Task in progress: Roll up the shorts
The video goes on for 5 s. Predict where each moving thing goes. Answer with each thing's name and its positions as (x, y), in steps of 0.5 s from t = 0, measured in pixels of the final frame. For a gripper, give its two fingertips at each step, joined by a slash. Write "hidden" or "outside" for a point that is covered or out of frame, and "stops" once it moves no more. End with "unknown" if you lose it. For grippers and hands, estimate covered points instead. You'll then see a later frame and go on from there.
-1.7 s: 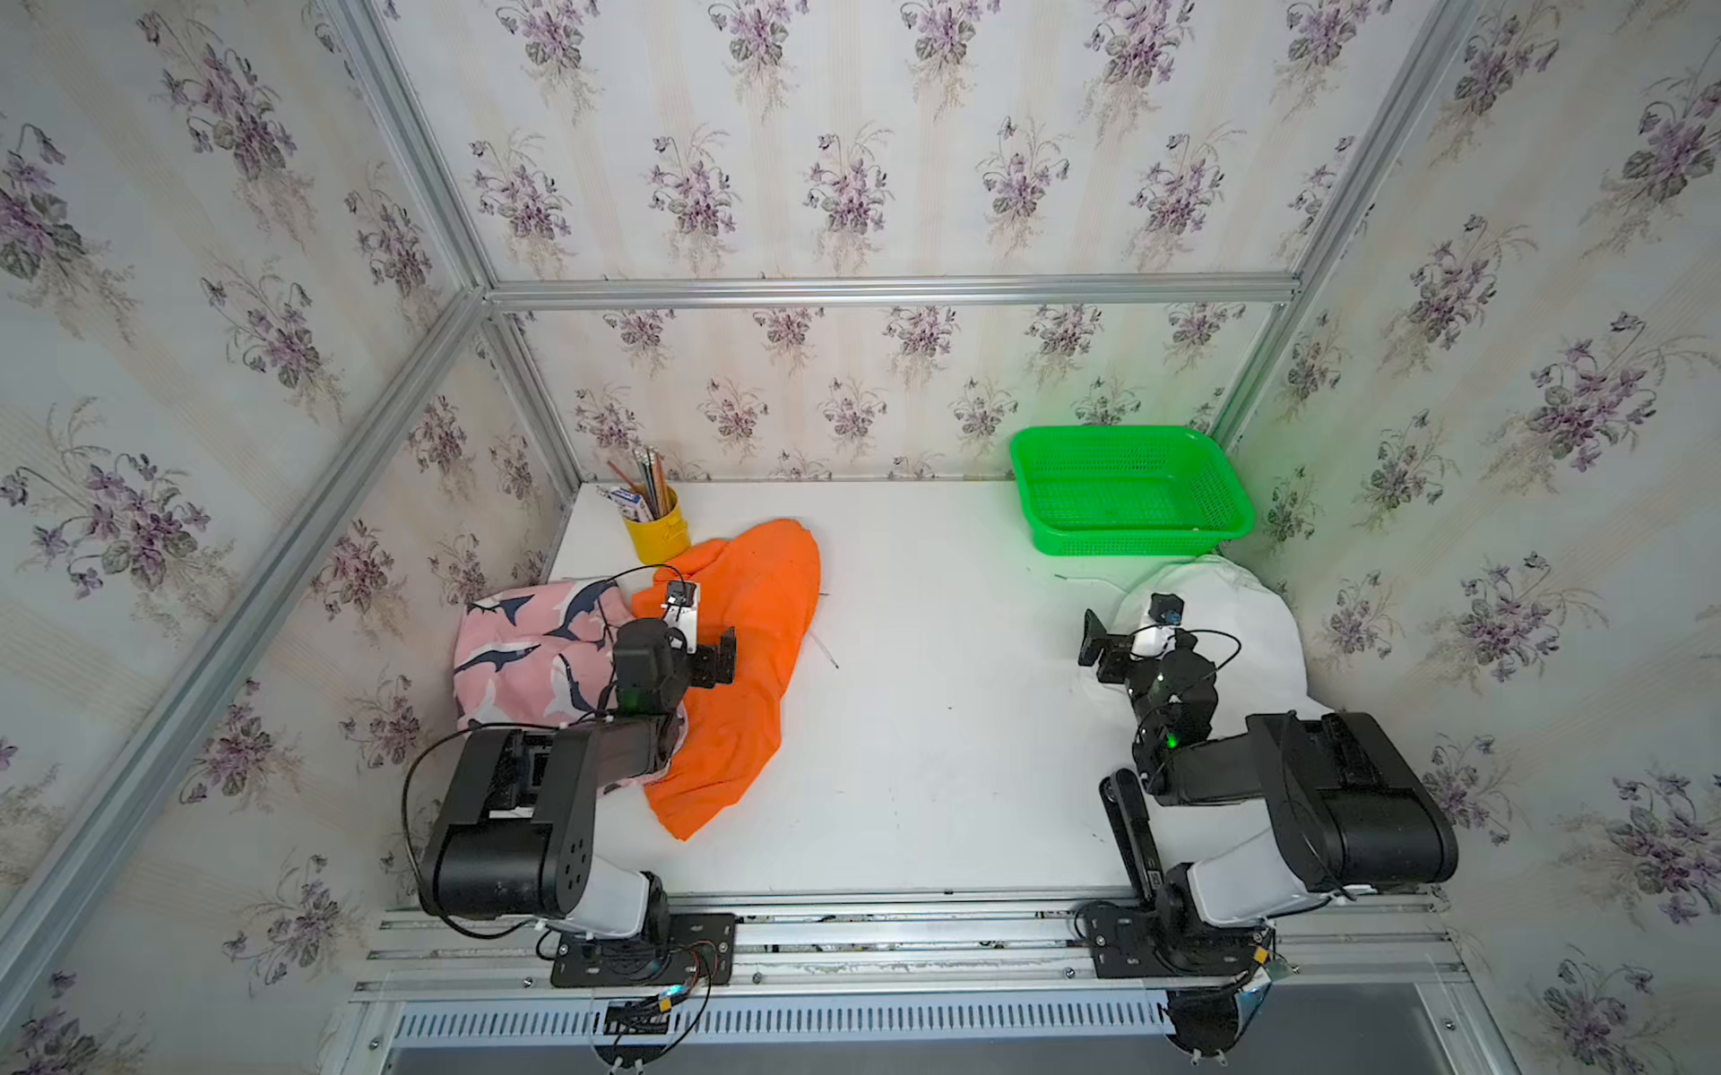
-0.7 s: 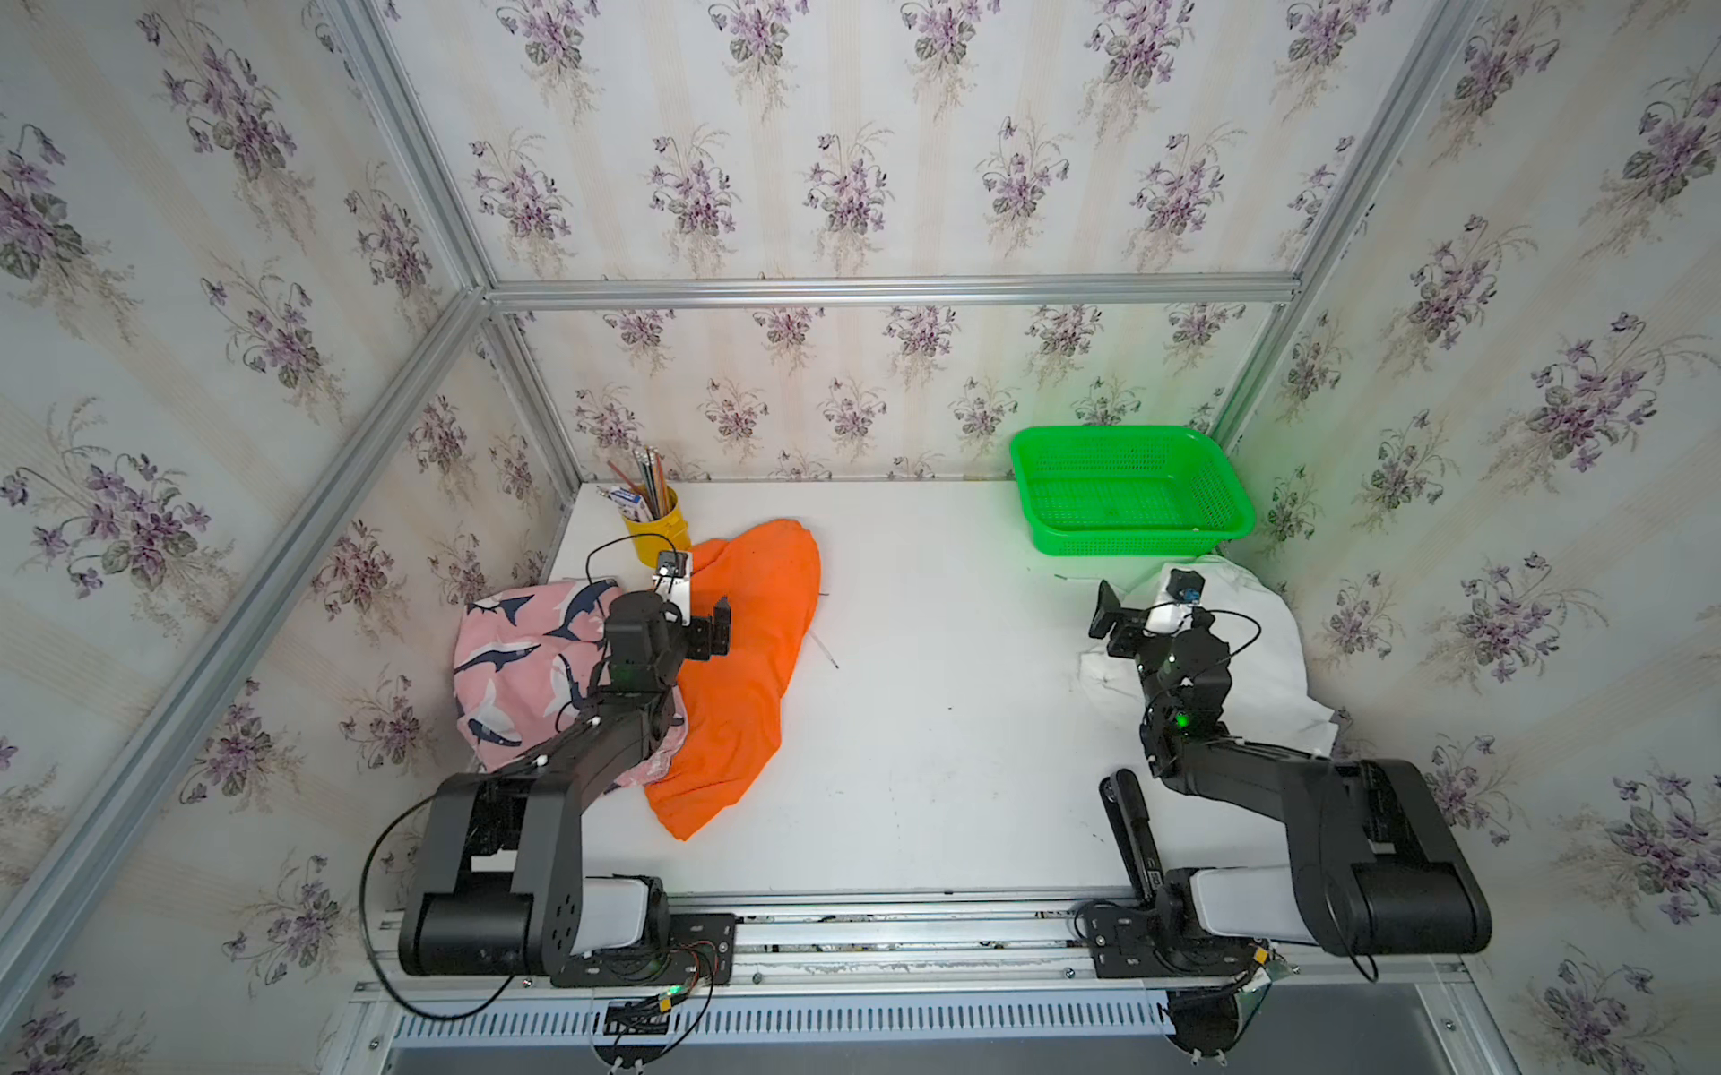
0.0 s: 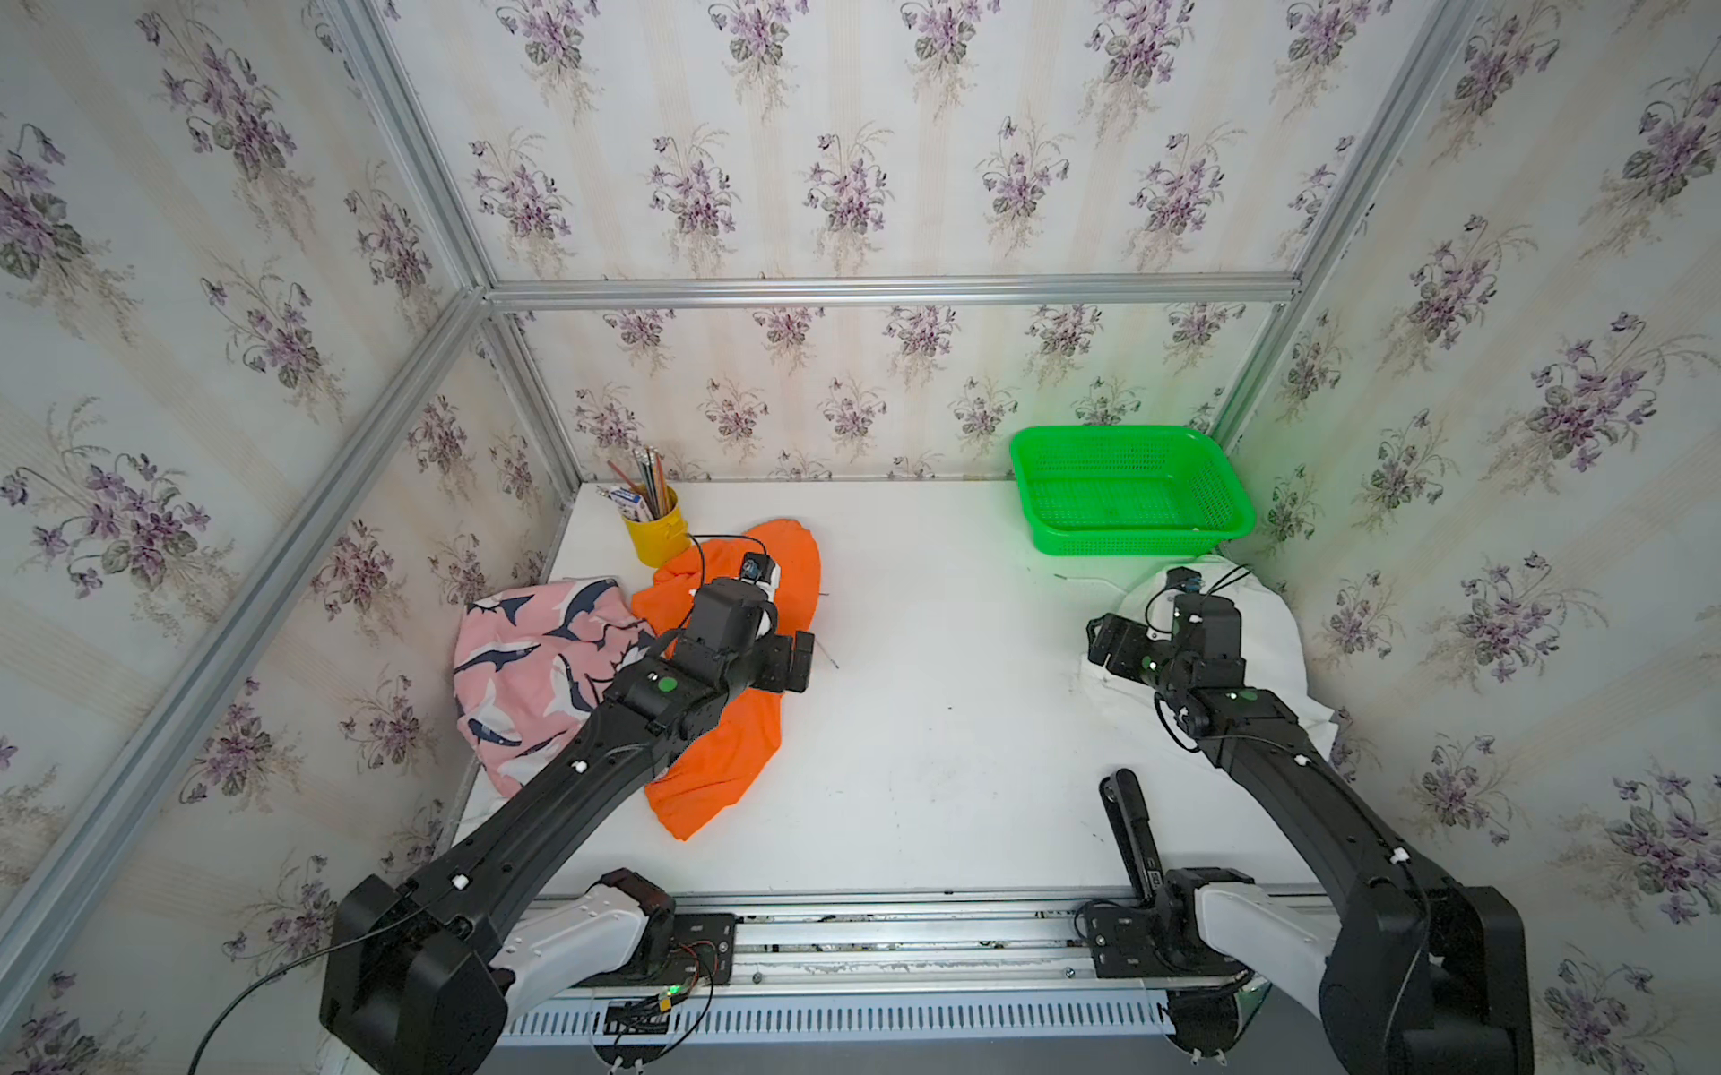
white shorts: (1216, 672) (1204, 660) (1192, 649) (1039, 579) (931, 603) (939, 692) stops
robot's left gripper: (742, 630)/(809, 643) (756, 681)/(822, 692) (771, 681)/(838, 693) (789, 650)/(857, 662) (769, 641)/(841, 653) (757, 675)/(827, 685) (701, 718)/(770, 704) (684, 738)/(746, 710) (695, 727)/(757, 704) (712, 717)/(773, 695) (686, 738)/(742, 704)
robot's right gripper: (1091, 625)/(1145, 643) (1091, 667)/(1136, 686) (1110, 613)/(1115, 615) (1046, 482)/(1049, 483) (1022, 525)/(1031, 527) (968, 615)/(999, 614) (827, 718)/(859, 702) (767, 718)/(805, 702) (845, 662)/(849, 661) (853, 673)/(874, 667) (771, 702)/(810, 697)

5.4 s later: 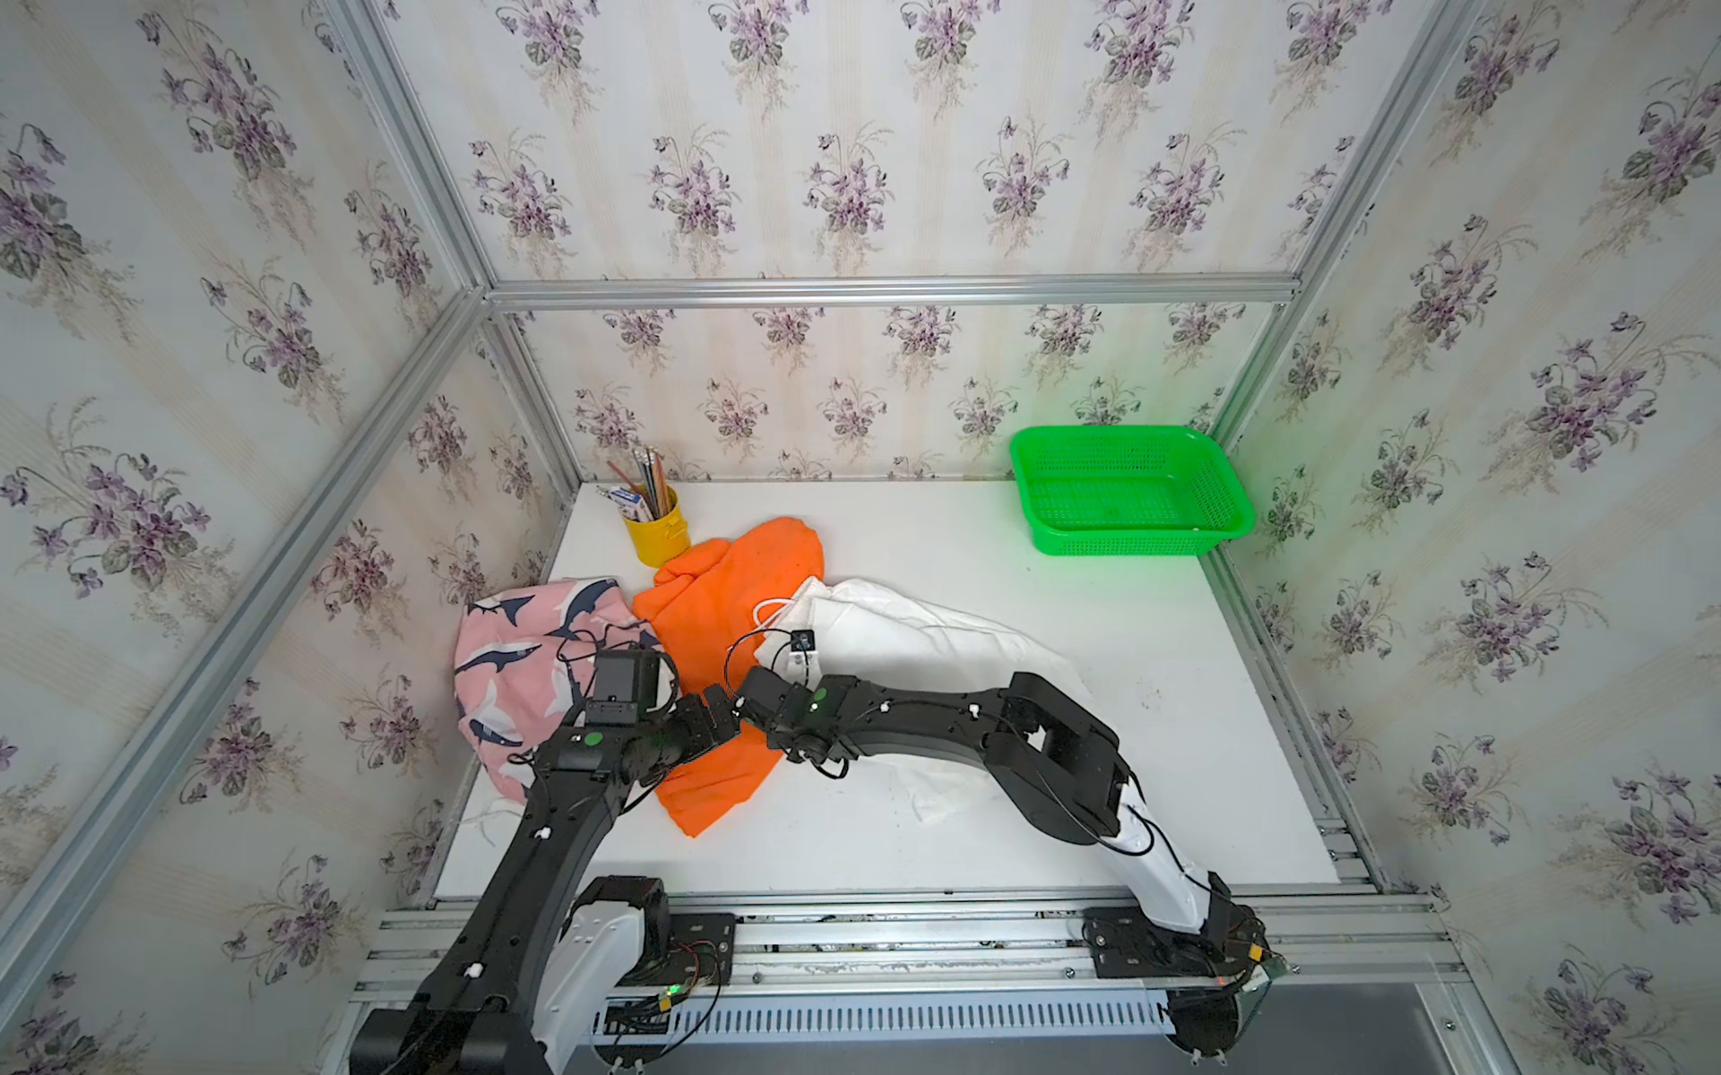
white shorts: (928, 693) (971, 691) (979, 687) (988, 683) (993, 675) (999, 664) (996, 665) (995, 675) (988, 694) stops
orange shorts: (723, 664) (761, 675) (757, 667) (754, 660) (739, 658) stops
robot's left gripper: (684, 745)/(740, 713) (698, 741)/(754, 712) (762, 740)/(819, 723) (748, 733)/(784, 710) (678, 690)/(717, 657) (817, 630)/(877, 649) (881, 621)/(910, 658) (905, 648)/(907, 651) (908, 645)/(909, 648) stops
robot's right gripper: (797, 711)/(805, 711) (849, 690)/(854, 689) (849, 690)/(868, 688) (910, 667)/(915, 667) (986, 582)/(991, 582) (935, 556)/(940, 555) (944, 602)/(948, 600) (977, 609)/(986, 607) (964, 695)/(1009, 692) (981, 730)/(1018, 738) (957, 743)/(978, 760)

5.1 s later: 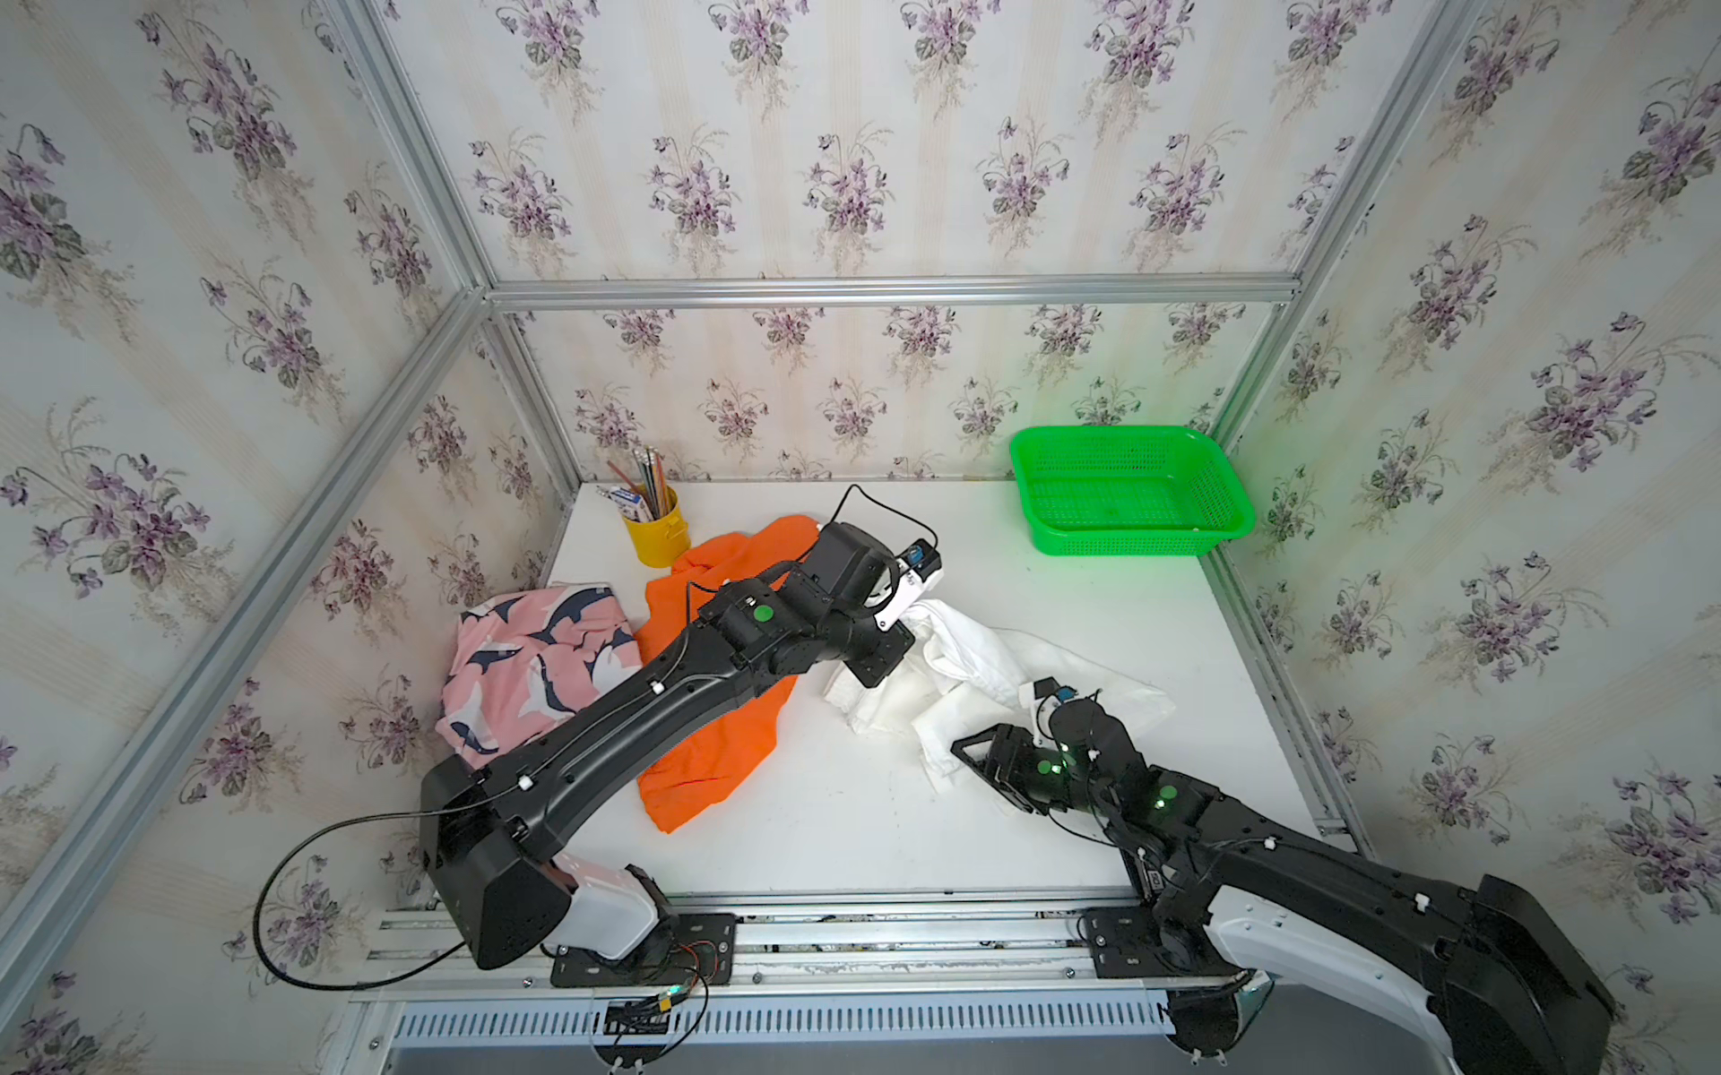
white shorts: (981, 688) (973, 681) (930, 645) (992, 558) (1054, 470) (1001, 634) (973, 610) (968, 669) (973, 672) stops
robot's left gripper: (902, 633)/(905, 635) (902, 629)/(904, 631) (825, 533)/(828, 535) (723, 462)/(728, 464) (756, 392)/(759, 395) (826, 554)/(829, 554) (812, 546)/(815, 546) (769, 648)/(797, 654) (780, 631)/(820, 642) (827, 686)/(848, 694) (839, 718)/(859, 725)
robot's right gripper: (953, 745)/(975, 765) (950, 743)/(958, 755) (1006, 607)/(1009, 609) (1190, 426)/(1197, 427) (1462, 200)/(1472, 203) (1132, 378)/(1137, 379) (1100, 456)/(1104, 457) (1095, 674)/(1099, 675) (1090, 665)/(1117, 680) (1083, 685)/(1124, 719) (1095, 653)/(1097, 655)

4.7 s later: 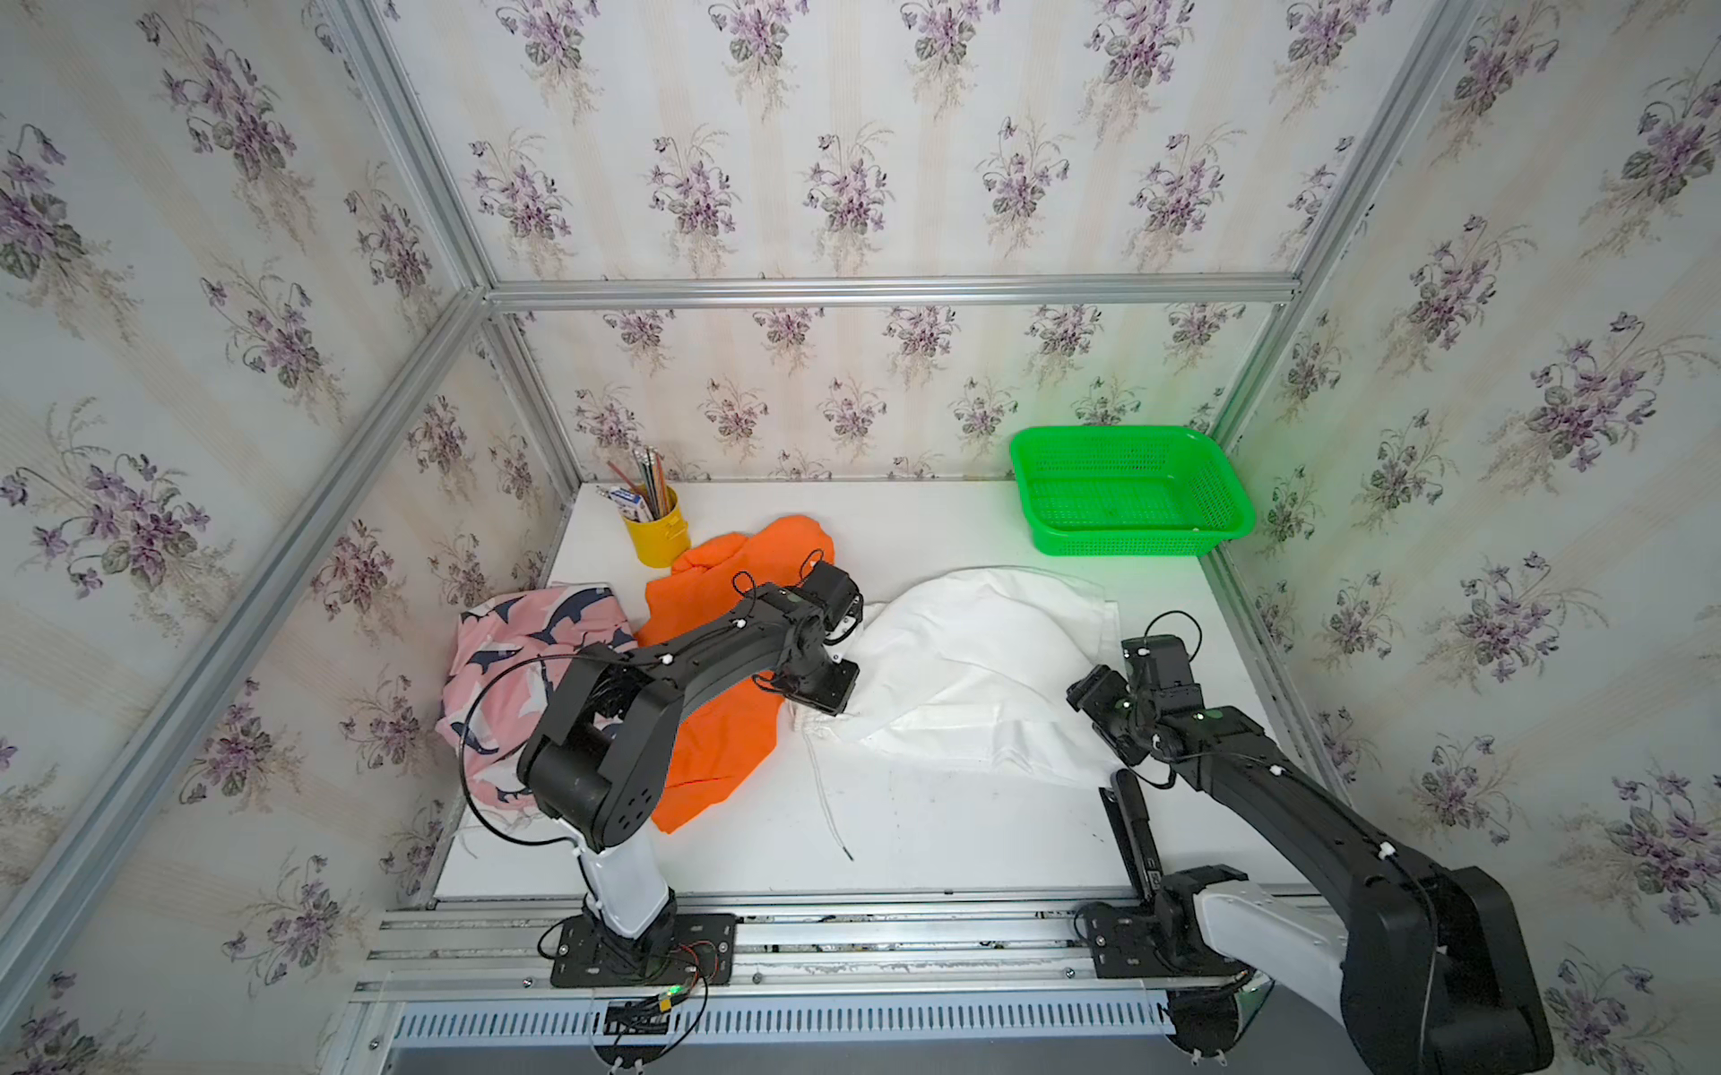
white shorts: (973, 672) (984, 672) (984, 673) (984, 675) (944, 673) (912, 666) (912, 658) (914, 654) (923, 647) (936, 637) (936, 637)
robot's left gripper: (824, 700)/(844, 708) (868, 722)/(886, 728) (815, 695)/(834, 700) (854, 685)/(873, 691) (848, 745)/(866, 752) (915, 809)/(935, 819) (915, 740)/(942, 753) (876, 784)/(900, 796) (864, 671)/(895, 679) (773, 612)/(800, 609) (726, 596)/(754, 587)
robot's right gripper: (1072, 688)/(1106, 725) (1133, 569)/(1137, 572) (1109, 718)/(1116, 724) (1068, 700)/(1103, 731) (1023, 609)/(1051, 628) (946, 553)/(974, 564) (956, 511)/(988, 519) (937, 636)/(968, 643) (963, 604)/(994, 611) (996, 630)/(1030, 638) (1012, 707)/(1046, 717)

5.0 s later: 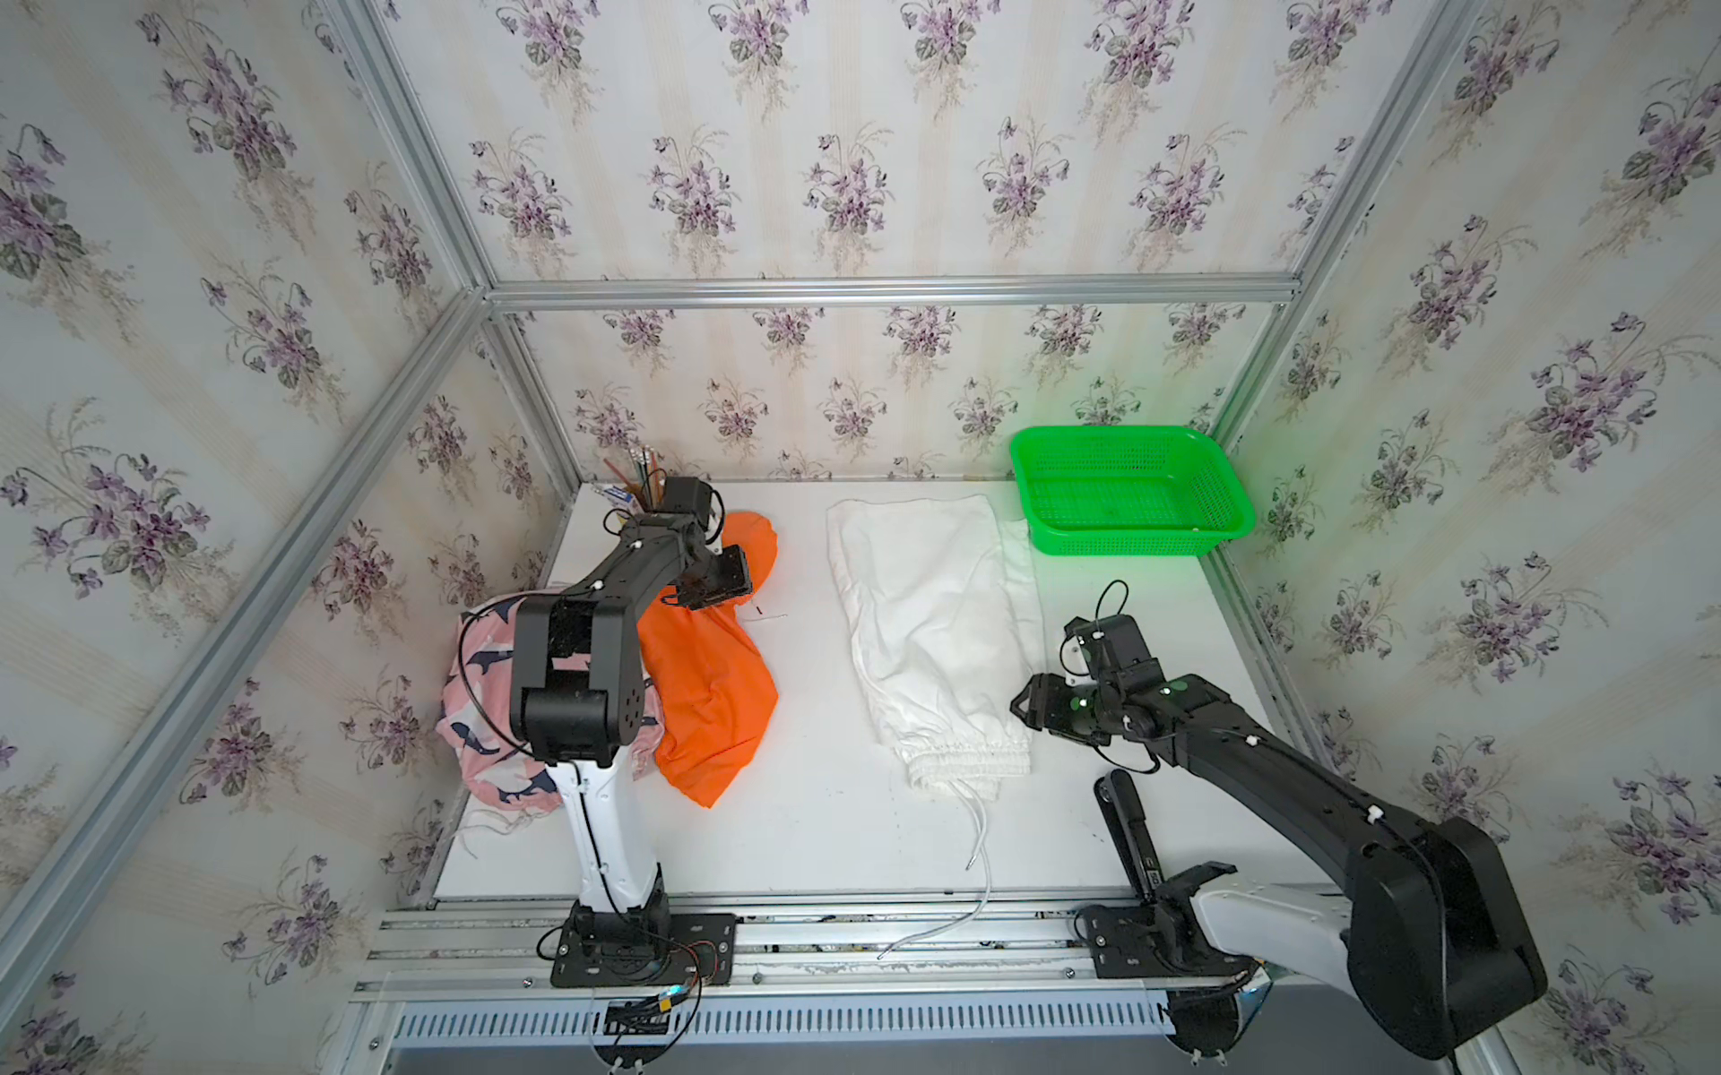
robot's left gripper: (726, 596)/(754, 587) (817, 634)/(848, 633) (823, 679)/(854, 679) (872, 711)/(916, 739) (901, 701)/(949, 739) (903, 700)/(947, 728) (863, 746)/(876, 752) (834, 782)/(861, 788) (811, 770)/(847, 773) (803, 758)/(841, 763) (801, 774)/(816, 776)
robot's right gripper: (1012, 707)/(1046, 718) (1008, 753)/(1028, 763) (988, 676)/(990, 678) (955, 676)/(958, 678) (963, 666)/(966, 668) (964, 666)/(967, 668) (960, 726)/(963, 728) (945, 794)/(948, 796) (920, 777)/(923, 778) (913, 779)/(916, 780) (900, 729)/(918, 730)

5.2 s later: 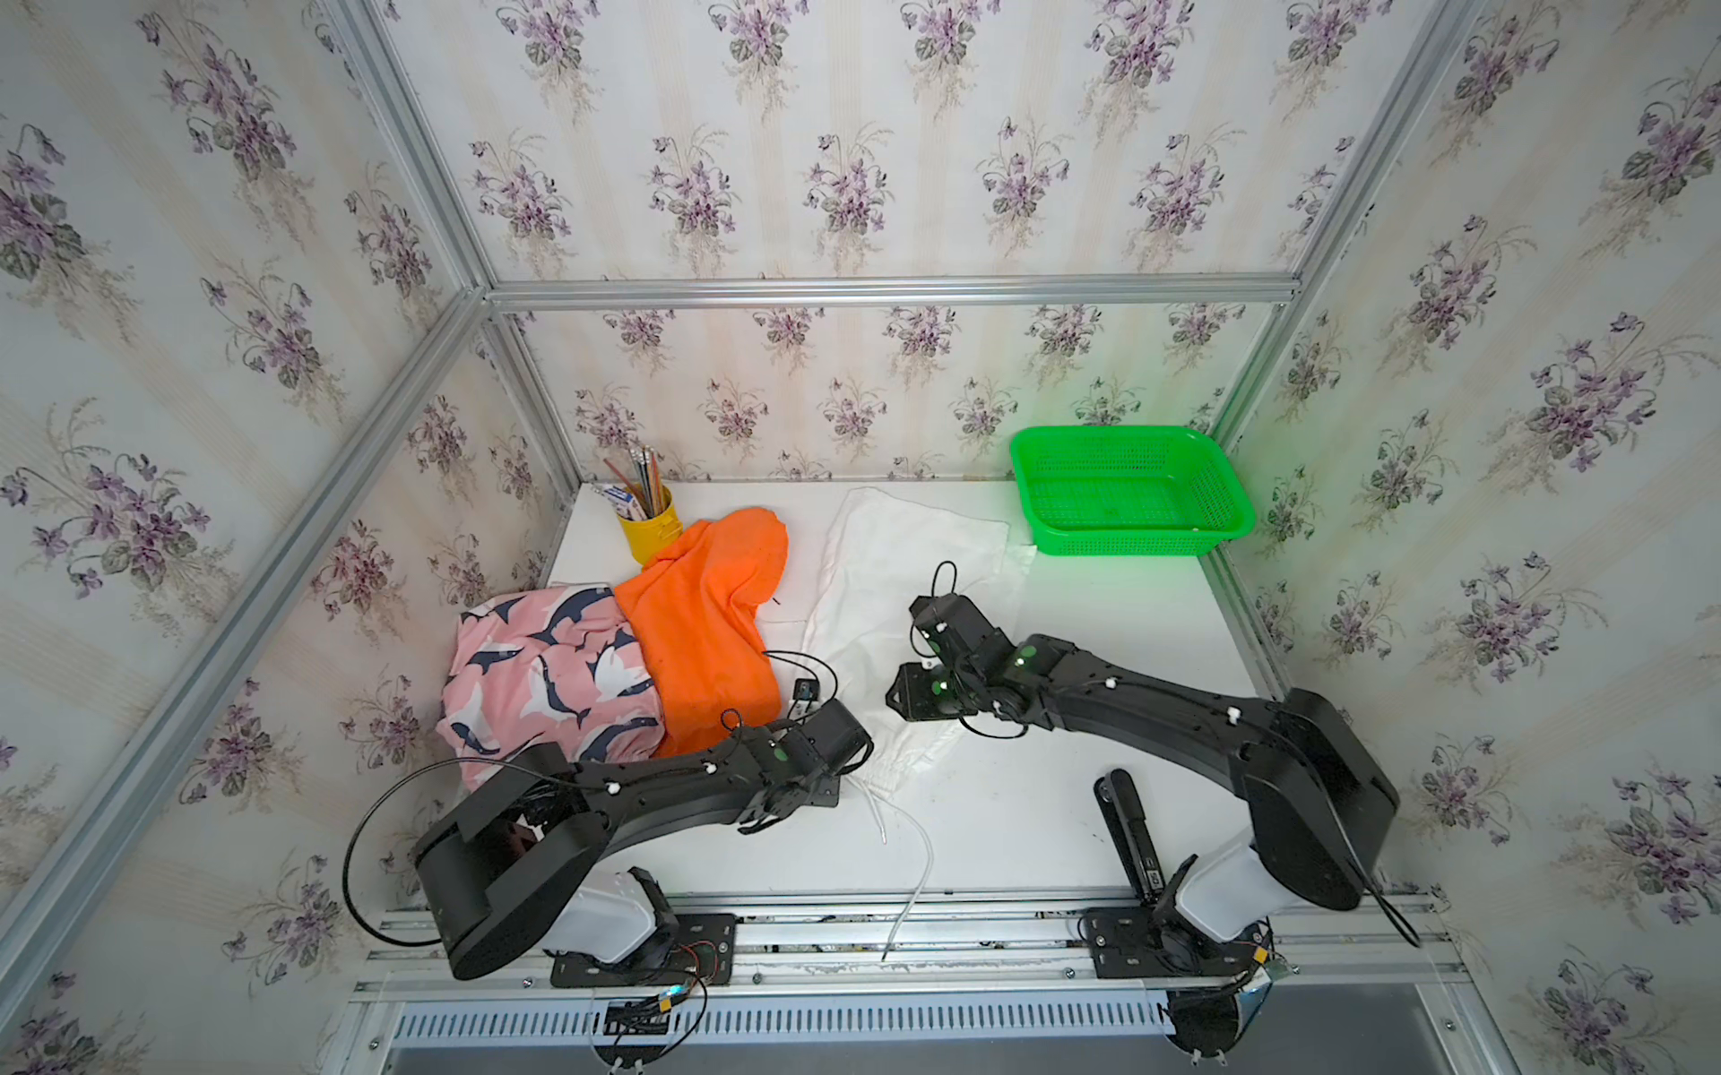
white shorts: (912, 632) (912, 632) (925, 649) (979, 715) (981, 704) stops
robot's left gripper: (800, 773)/(817, 774) (792, 759)/(828, 760) (792, 765)/(829, 766) (773, 751)/(807, 749) (771, 718)/(811, 717) (768, 750)/(810, 743) (808, 746)/(842, 737) (812, 729)/(845, 722) (755, 729)/(795, 718) (706, 728)/(746, 712) (696, 750)/(737, 733)
robot's right gripper: (886, 697)/(903, 696) (918, 660)/(933, 658) (906, 706)/(919, 704) (935, 778)/(952, 776) (922, 710)/(939, 708) (833, 727)/(843, 725) (844, 746)/(847, 745) (860, 730)/(864, 730) (836, 727)/(852, 722) (793, 743)/(828, 728) (785, 759)/(818, 745)

